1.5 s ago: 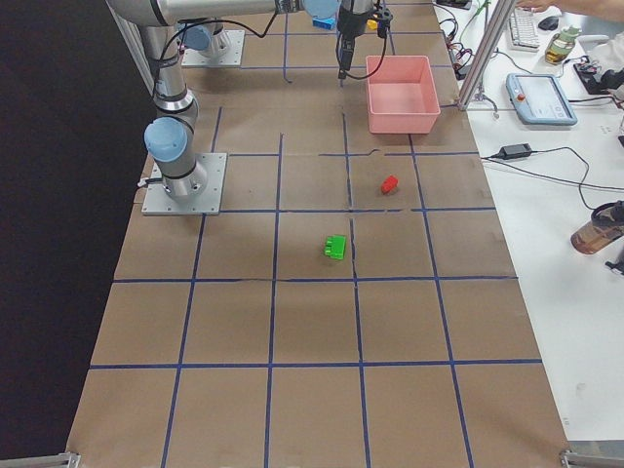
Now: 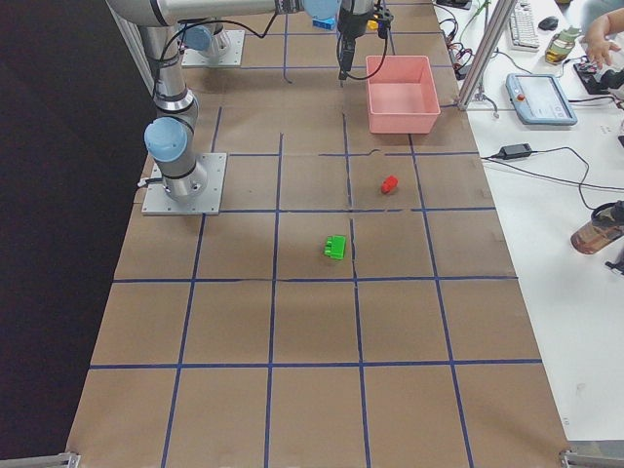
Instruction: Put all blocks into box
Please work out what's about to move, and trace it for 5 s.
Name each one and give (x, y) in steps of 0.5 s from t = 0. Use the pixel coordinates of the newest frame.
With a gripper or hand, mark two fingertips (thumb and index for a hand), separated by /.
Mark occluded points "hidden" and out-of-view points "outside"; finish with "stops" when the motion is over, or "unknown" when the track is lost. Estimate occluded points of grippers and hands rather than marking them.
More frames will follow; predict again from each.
robot's left gripper: outside outside outside outside outside/(330, 3) outside/(328, 8) (334, 6)/(325, 15) (331, 11)/(322, 20) (328, 14)/(320, 23) (327, 19)/(319, 27) (327, 22)/(322, 27)
robot's right gripper: (344, 61)/(342, 80) (348, 73)/(351, 94) (357, 113)/(367, 136) (365, 170)/(373, 196) (360, 205)/(360, 234) (354, 220)/(350, 246) (343, 228)/(340, 253) (338, 235)/(338, 260) (336, 237)/(336, 261) (336, 240)/(335, 258) (344, 237)/(344, 255)

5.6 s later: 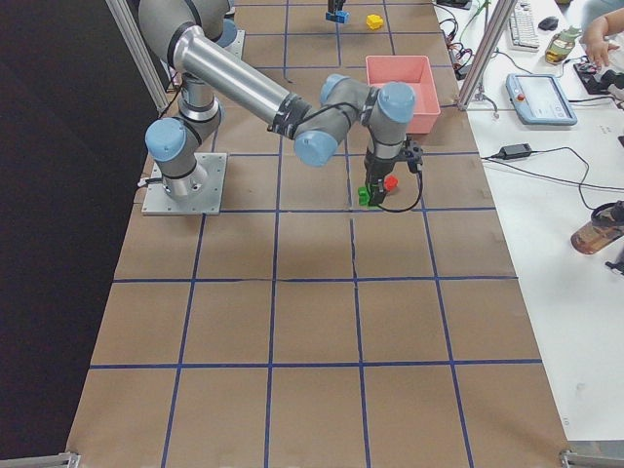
green block: (369, 196) (374, 144) (378, 104) (375, 89) (384, 80) (400, 75) (396, 81) (393, 90) (392, 100) (391, 108) (391, 108)
blue block: (336, 17) hidden hidden (397, 80) (395, 82) stops
robot's left gripper: (339, 16)/(334, 21) (366, 15)/(363, 22) (389, 33)/(390, 41) (398, 59)/(401, 66) (402, 40)/(405, 50) (399, 7)/(396, 18) (389, 2)/(379, 11) (383, 10)/(371, 19) (379, 15)/(366, 23) (378, 20)/(369, 26) (381, 18)/(372, 24)
robot's right gripper: (368, 189)/(371, 207) (376, 127)/(379, 144) (377, 84)/(379, 99) (375, 76)/(376, 91) (379, 76)/(380, 91) (400, 69)/(401, 84) (400, 68)/(400, 81) (393, 82)/(394, 94) (394, 77)/(395, 94) (399, 63)/(399, 80) (408, 84)/(412, 104)

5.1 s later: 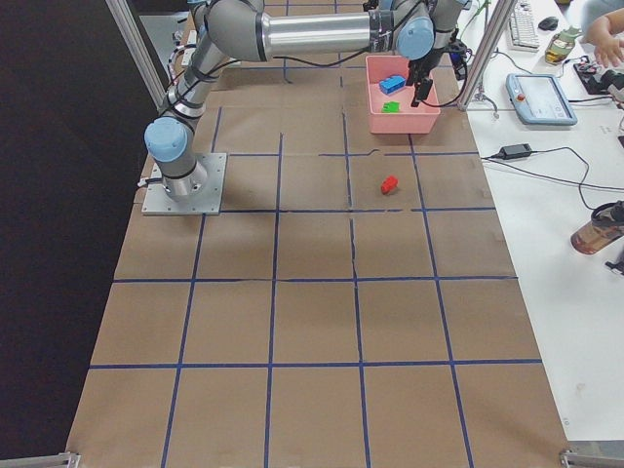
red block: (389, 184) (389, 184) (389, 184) (389, 184) (389, 184) (392, 184) (401, 167) (415, 136) (406, 104) (400, 92) (397, 97)
yellow block: hidden (390, 29) (393, 41) (391, 61) (378, 79) (377, 79) hidden hidden (377, 79) stops
robot's left gripper: (382, 18)/(373, 24) (388, 24)/(381, 31) (392, 38)/(387, 47) (393, 51)/(388, 60) (395, 45)/(387, 59) (384, 25)/(377, 39) outside/(357, 7) outside outside outside outside
robot's right gripper: (409, 92)/(414, 111) (405, 137)/(415, 159) (397, 165)/(415, 183) (388, 175)/(405, 193) (383, 179)/(398, 194) (388, 183)/(395, 190) (398, 177)/(405, 183) (415, 133)/(421, 140) (407, 83)/(409, 90) (400, 88)/(401, 95) (400, 80)/(400, 96)

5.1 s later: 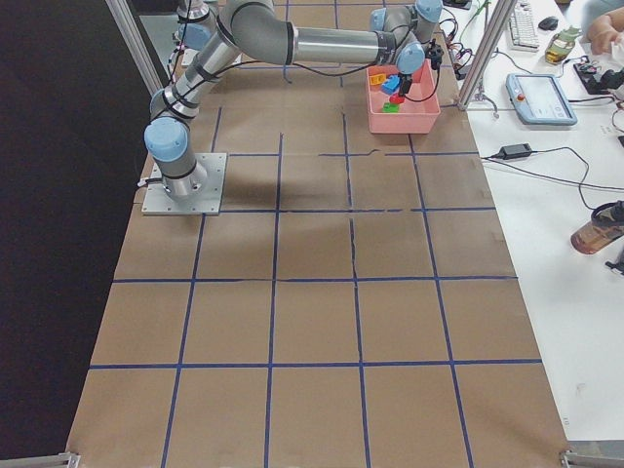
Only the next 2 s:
human hand: (594, 51)/(601, 55) (593, 55)/(600, 62) (592, 60)/(600, 69) (590, 58)/(597, 66) (588, 53)/(594, 62)
robot's right gripper: (400, 78)/(400, 96) (399, 75)/(400, 94) (383, 84)/(387, 103) (361, 66)/(363, 86) (356, 63)/(358, 83)

